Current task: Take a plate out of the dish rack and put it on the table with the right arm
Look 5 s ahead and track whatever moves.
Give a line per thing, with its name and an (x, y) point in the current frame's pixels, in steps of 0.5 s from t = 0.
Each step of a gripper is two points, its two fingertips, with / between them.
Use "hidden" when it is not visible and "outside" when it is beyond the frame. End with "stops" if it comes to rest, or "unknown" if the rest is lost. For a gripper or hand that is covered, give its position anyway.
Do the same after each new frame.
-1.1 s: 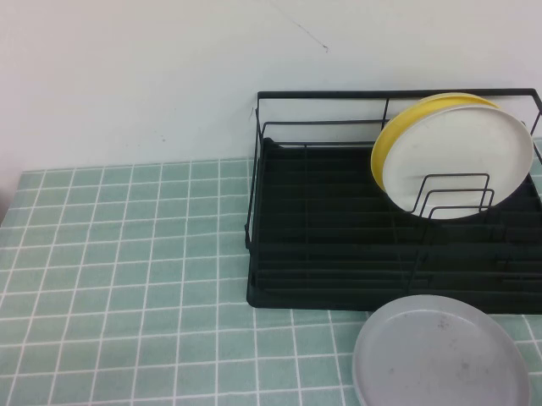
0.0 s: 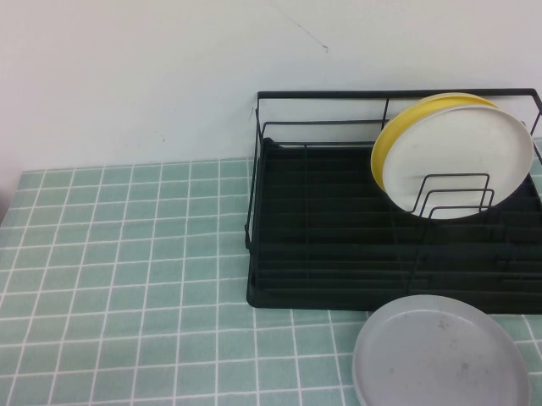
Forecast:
robot's right gripper: outside outside outside outside outside outside outside (511, 128)/(526, 104) (497, 140)/(509, 118) (502, 125)/(516, 103) (500, 135)/(513, 114)

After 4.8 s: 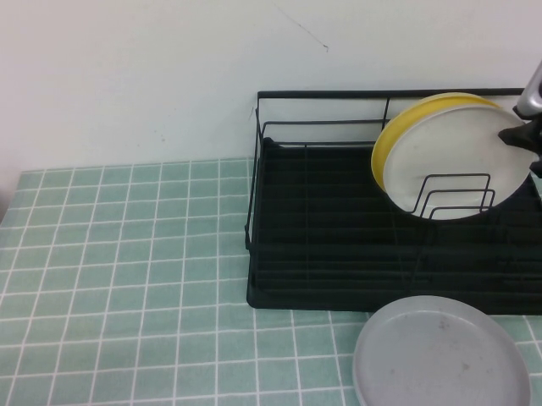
white plate: (458, 162) (458, 162) (467, 132) (477, 101) (486, 71) (476, 282) (452, 348) (449, 350) (442, 362) stops
robot's right gripper: (500, 133)/(513, 111) (494, 126)/(508, 105) (493, 125)/(501, 113) (502, 107)/(504, 103) outside outside (525, 344)/(528, 343) (515, 347)/(521, 346) (533, 349)/outside outside outside

